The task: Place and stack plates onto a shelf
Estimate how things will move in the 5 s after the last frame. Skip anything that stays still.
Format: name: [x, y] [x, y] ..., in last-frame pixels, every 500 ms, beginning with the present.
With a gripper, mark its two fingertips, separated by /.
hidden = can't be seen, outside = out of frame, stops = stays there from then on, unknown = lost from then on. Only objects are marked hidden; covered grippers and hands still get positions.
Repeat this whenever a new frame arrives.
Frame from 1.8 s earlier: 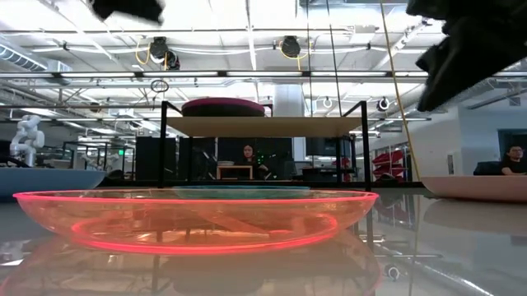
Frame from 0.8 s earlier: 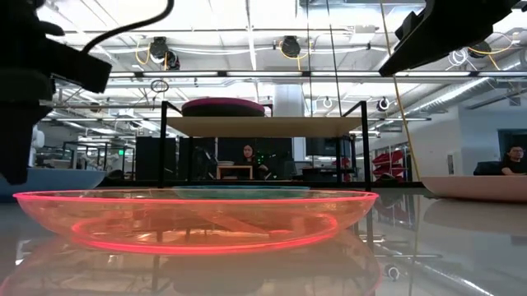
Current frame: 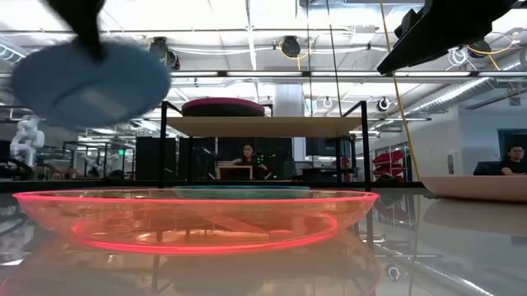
opaque blue plate: [91, 85] [157, 87] [224, 89] [223, 98] stops
opaque peach plate: [491, 188] [491, 188] [491, 188] [491, 188] [491, 188] [476, 181] [458, 172] [440, 162] [350, 106] [256, 57] [225, 81]
robot's left gripper: [104, 62]/[104, 62] [213, 45]/[212, 46] [220, 87]/[220, 88] [215, 82]/[215, 87] [208, 10]/[212, 4] outside [214, 1]/outside [215, 2]/outside outside outside outside
robot's right gripper: [376, 71]/[372, 76] [347, 16]/[343, 23] [343, 3]/[339, 11] [343, 5]/[340, 13] [391, 66]/[389, 75] [498, 169]/[494, 170] [492, 201]/[489, 201] [449, 172]/[449, 172] [302, 18]/[302, 18] [240, 43]/[240, 43] [220, 66]/[221, 66]

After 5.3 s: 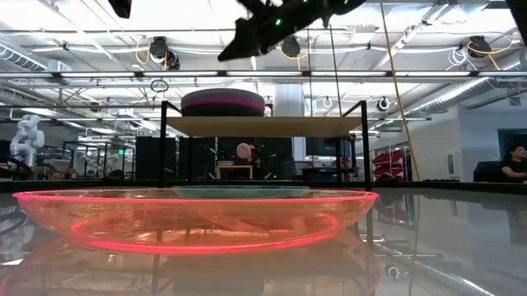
translucent teal plate: [241, 192] [241, 192] [241, 192] [241, 192] [241, 192] [241, 192] [241, 192] [242, 192] [243, 192] [244, 192] [274, 149]
translucent orange plate: [196, 219] [196, 219] [196, 219] [196, 219] [196, 219] [196, 219] [196, 219] [196, 219] [196, 219] [196, 219] [202, 230]
robot's left gripper: outside outside outside outside [189, 35]/[190, 25] [205, 117]/[210, 106] [192, 164]/[198, 155] [184, 177]/[191, 170] [187, 180]/[194, 173] [193, 195]/[198, 190] [221, 166]/[221, 166]
robot's right gripper: [220, 57]/[225, 57] [234, 9]/[235, 15] [288, 127]/[286, 123] [302, 155]/[300, 150] [294, 143]/[293, 140] [299, 134]/[297, 131] [302, 69]/[301, 73] [307, 79]/[305, 84] [306, 77]/[304, 82] [306, 78]/[304, 82] [318, 48]/[314, 55]

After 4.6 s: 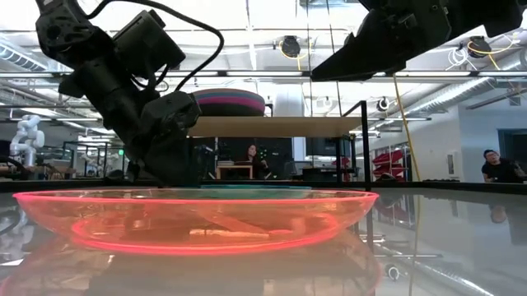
translucent teal plate: [244, 192] [281, 139] [303, 61] [310, 37] [312, 64] [312, 92] [310, 107] [317, 114] stops
translucent orange plate: [196, 219] [203, 233] [206, 238] stops
robot's left gripper: [194, 194]/[196, 191] [235, 147]/[235, 147] [281, 51]/[281, 51] [274, 42]/[274, 42] [287, 74]/[287, 74] [284, 93]/[284, 93] [278, 97]/[282, 95] [281, 74]/[284, 72] outside outside outside
robot's right gripper: [306, 79]/[305, 83] [330, 22]/[325, 31] outside outside outside outside outside outside outside outside outside/[404, 4]

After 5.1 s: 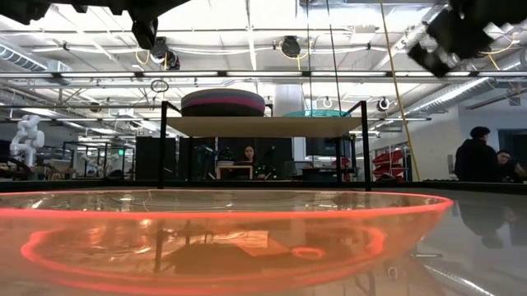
translucent green plate: hidden hidden hidden [523, 195] [445, 113] [351, 44] [305, 40] [302, 73] [309, 102] [315, 113] [315, 113]
robot's left gripper: outside outside outside outside [202, 2]/outside [203, 4]/outside [204, 5]/outside [205, 9]/[204, 1] [204, 18]/[203, 11] stops
robot's right gripper: [458, 27]/[433, 55] outside/[503, 158] outside/[520, 217] outside [430, 129]/[430, 129] [326, 3]/[326, 3] [336, 50]/[336, 50] [321, 85]/[321, 85] [333, 101]/[333, 101] [336, 106]/[338, 108] [324, 41]/[326, 47]

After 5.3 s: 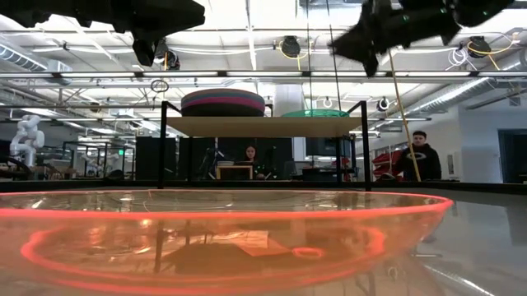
translucent pink plate: hidden hidden hidden hidden hidden hidden hidden hidden hidden [45, 132] [197, 65]
robot's left gripper: [204, 19]/[204, 11] [205, 19]/[204, 12] [202, 52]/[202, 46] [167, 50]/[167, 46] [51, 130]/[46, 124] outside outside outside outside [30, 136]/[29, 136] [211, 73]/[211, 73]
robot's right gripper: [329, 47]/[330, 54] [355, 61]/[353, 68] [366, 70]/[363, 77] [367, 65]/[364, 73] [370, 61]/[366, 69] [370, 64]/[366, 73] [370, 66]/[366, 74] [370, 66]/[366, 74] [370, 66]/[366, 74] [370, 63]/[366, 71] [389, 18]/[381, 28]

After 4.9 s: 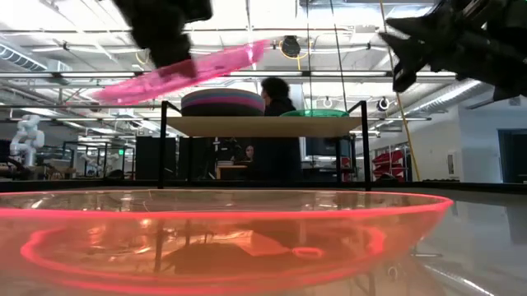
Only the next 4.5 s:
translucent pink plate: [181, 73] [291, 15] [319, 45] [319, 78] [312, 90] [310, 107] [314, 112] stops
robot's left gripper: [194, 80]/[194, 80] [265, 22]/[265, 22] [291, 48]/[291, 48] [291, 81]/[292, 81] [284, 85]/[285, 85] [284, 96]/[287, 94] [279, 29]/[281, 25] outside outside outside
robot's right gripper: [383, 28]/[376, 38] outside/[396, 3] outside/[396, 3] outside/[399, 1] outside/[399, 1] outside/[399, 0] outside/[398, 5] outside/[386, 9] [368, 12]/[358, 18] [346, 68]/[335, 69]

